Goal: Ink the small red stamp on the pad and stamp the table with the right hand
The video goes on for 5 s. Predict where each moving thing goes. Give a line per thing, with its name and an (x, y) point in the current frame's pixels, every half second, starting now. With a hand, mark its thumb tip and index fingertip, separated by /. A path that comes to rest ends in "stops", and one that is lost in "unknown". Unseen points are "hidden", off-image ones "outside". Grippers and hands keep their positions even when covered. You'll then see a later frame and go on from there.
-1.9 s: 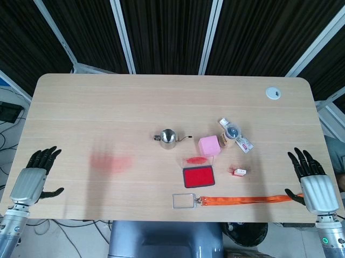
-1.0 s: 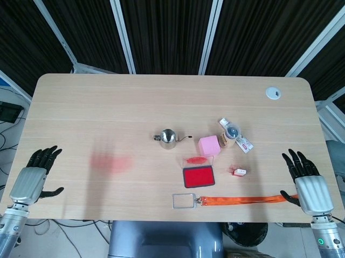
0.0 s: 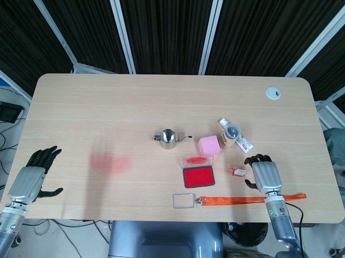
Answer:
small red and white stamp: (239, 173) (239, 173) (239, 173) (240, 172) (240, 171) (240, 171) (239, 171) (231, 174) (216, 179) (203, 179) (201, 177)
right robot hand: (245, 180)/(245, 163) (241, 179)/(241, 165) (239, 177)/(239, 166) (237, 175)/(238, 168) (237, 174)/(237, 168) (237, 174)/(238, 168) (236, 173)/(236, 168) (230, 176)/(229, 171) (215, 182)/(213, 176) (202, 182)/(200, 176) (200, 180)/(198, 174)

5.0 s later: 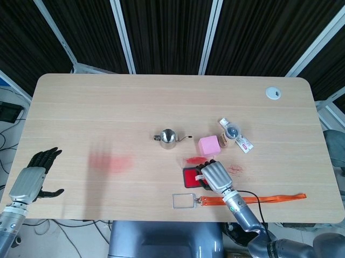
small red and white stamp: (201, 177) (199, 178) (199, 178) (199, 178) (199, 178) (202, 176) (216, 171) (230, 171) stops
right robot hand: (200, 180)/(198, 174) (199, 181)/(197, 175) (198, 181)/(197, 175) (198, 181)/(196, 175) (198, 181)/(196, 176) (201, 178)/(199, 173) (214, 173)/(212, 168) (228, 174)/(227, 169) (230, 174)/(230, 169) stops

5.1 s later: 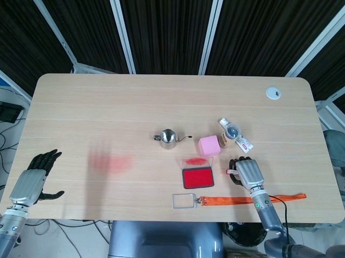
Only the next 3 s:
right robot hand: (231, 174)/(231, 169) (233, 177)/(233, 172) (233, 178)/(233, 172) (233, 176)/(232, 168) (233, 177)/(230, 157) (245, 177)/(241, 146) (271, 184)/(270, 148)

